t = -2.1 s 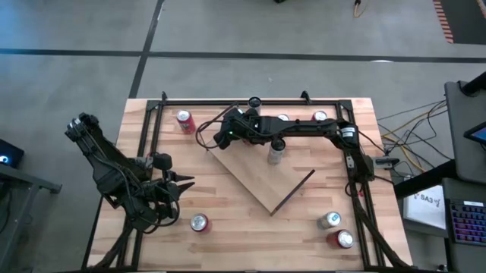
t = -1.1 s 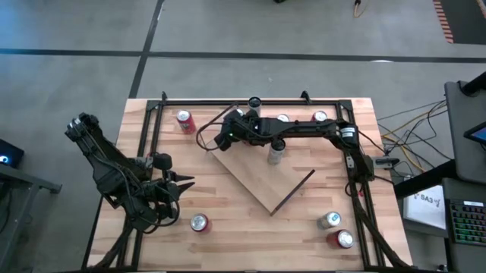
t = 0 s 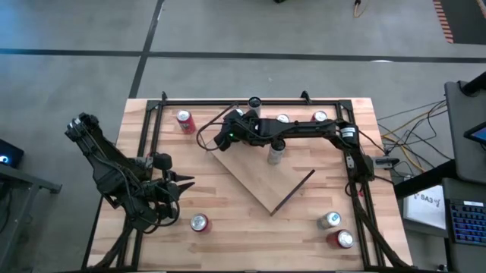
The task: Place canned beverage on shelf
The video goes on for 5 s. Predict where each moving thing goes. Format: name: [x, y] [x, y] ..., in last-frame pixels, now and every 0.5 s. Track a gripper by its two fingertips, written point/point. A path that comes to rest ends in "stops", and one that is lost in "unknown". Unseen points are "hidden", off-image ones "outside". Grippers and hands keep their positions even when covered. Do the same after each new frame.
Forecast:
robot's right gripper: [222, 129]/[233, 121] [222, 128]/[232, 121] [222, 127]/[232, 119] [222, 125]/[232, 117] [227, 132]/[234, 125] [236, 136]/[236, 136] [234, 133]/[234, 133] [233, 131]/[233, 131] [232, 132]/[232, 132] [232, 129]/[232, 129] [233, 134]/[233, 133]

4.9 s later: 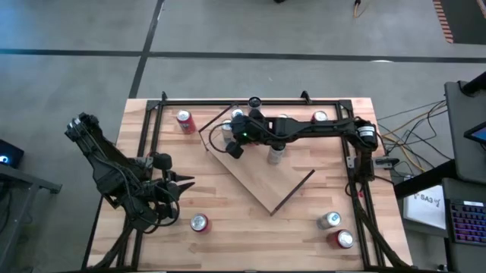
robot's left gripper: [194, 178]/[194, 181] [197, 180]/[197, 183] [208, 181]/[208, 185] [220, 177]/[219, 181] [226, 166]/[225, 170] [229, 152]/[229, 156] [227, 151]/[227, 154] [227, 151]/[227, 154] [227, 157]/[226, 160] [226, 163]/[225, 166] [225, 163]/[225, 167]
robot's right gripper: [233, 131]/[233, 131] [241, 146]/[241, 146] [264, 159]/[264, 159] [281, 159]/[281, 159] [291, 144]/[291, 144] [296, 122]/[296, 122] [301, 121]/[301, 121] [310, 118]/[310, 118] [317, 110]/[317, 110] stops

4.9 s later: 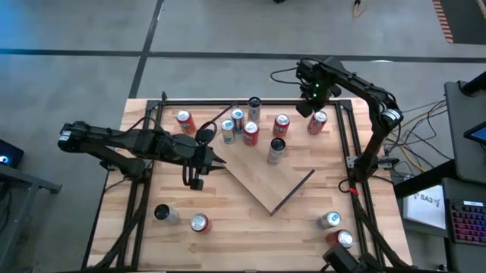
red soda can: [317, 122] [317, 122] [317, 122] [317, 122] [318, 122] [318, 123] [317, 121] [316, 120] [316, 117] [316, 115] [308, 107]
robot's left gripper: [225, 163]/[225, 167] [225, 163]/[225, 167] [225, 164]/[225, 167] [225, 164]/[225, 168] [225, 164]/[225, 168] [225, 164]/[225, 167] [226, 164]/[225, 167] [225, 164]/[225, 168] [226, 164]/[225, 168] [230, 168]/[229, 172] [234, 172]/[233, 176]
robot's right gripper: [315, 112]/[316, 112] [311, 115]/[321, 109] [310, 115]/[323, 108] [309, 115]/[323, 108] [314, 120]/[328, 113] [315, 124]/[329, 117] [312, 123]/[325, 117] [306, 121]/[320, 115] [307, 121]/[319, 116] [310, 115]/[322, 110] [306, 108]/[318, 103]

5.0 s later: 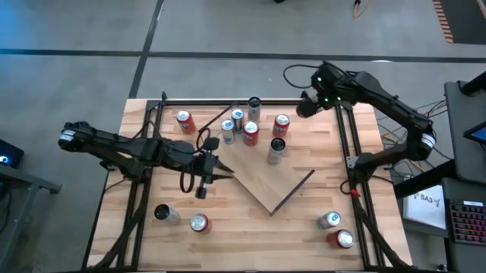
red soda can: [308, 107] [305, 131] [302, 150] [298, 155] [293, 159] [289, 164] [284, 169] [280, 174] [277, 178] stops
robot's left gripper: [234, 172]/[233, 176] [234, 172]/[234, 176] [234, 172]/[233, 176] [234, 172]/[233, 176] [233, 172]/[232, 176] [232, 174]/[231, 177] [230, 179]/[229, 181] [218, 171]/[217, 173] [211, 169]/[211, 171] stops
robot's right gripper: [306, 108]/[318, 103] [303, 133]/[314, 125] [303, 153]/[314, 144] [294, 160]/[305, 151] [289, 164]/[300, 154] [281, 169]/[293, 160] [278, 172]/[290, 164] [277, 176]/[291, 170] [271, 178]/[285, 173] stops

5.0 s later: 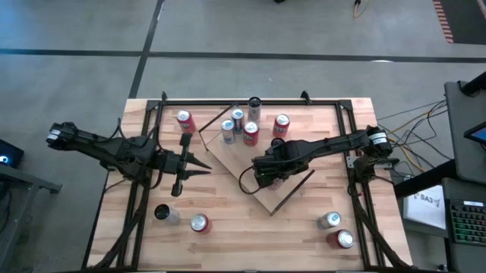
robot's right gripper: [269, 179]/[285, 173] [269, 180]/[285, 173] [270, 179]/[285, 173] [270, 179]/[286, 172] [272, 177]/[287, 171] [277, 176]/[292, 168] [284, 174]/[295, 162] [287, 171]/[295, 158] [288, 167]/[288, 167] [285, 169]/[285, 169] [288, 160]/[288, 160]

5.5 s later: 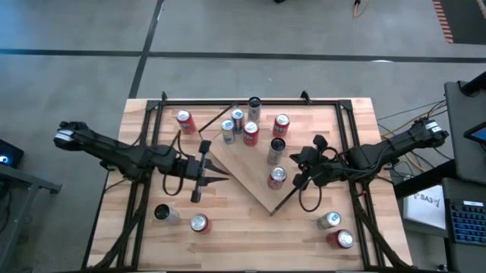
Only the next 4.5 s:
red soda can: [276, 178] [276, 178] [276, 178] [276, 178] [276, 178] [276, 179] [275, 181] [273, 185] [272, 188] [271, 189]
robot's left gripper: [230, 175]/[230, 178] [240, 173]/[240, 176] [239, 174]/[239, 176] [239, 174]/[239, 176] [239, 174]/[239, 176] [239, 172]/[238, 175] [238, 173]/[238, 175] [238, 173]/[238, 175] [241, 177]/[240, 179] [243, 180]/[243, 182]
robot's right gripper: [290, 156]/[290, 156] [286, 168]/[286, 168] [284, 166]/[284, 166] [285, 164]/[285, 163] [286, 163]/[286, 163] [285, 164]/[285, 164] [282, 171]/[282, 171] [279, 173]/[279, 173] [279, 179]/[279, 179] [280, 181]/[280, 181]

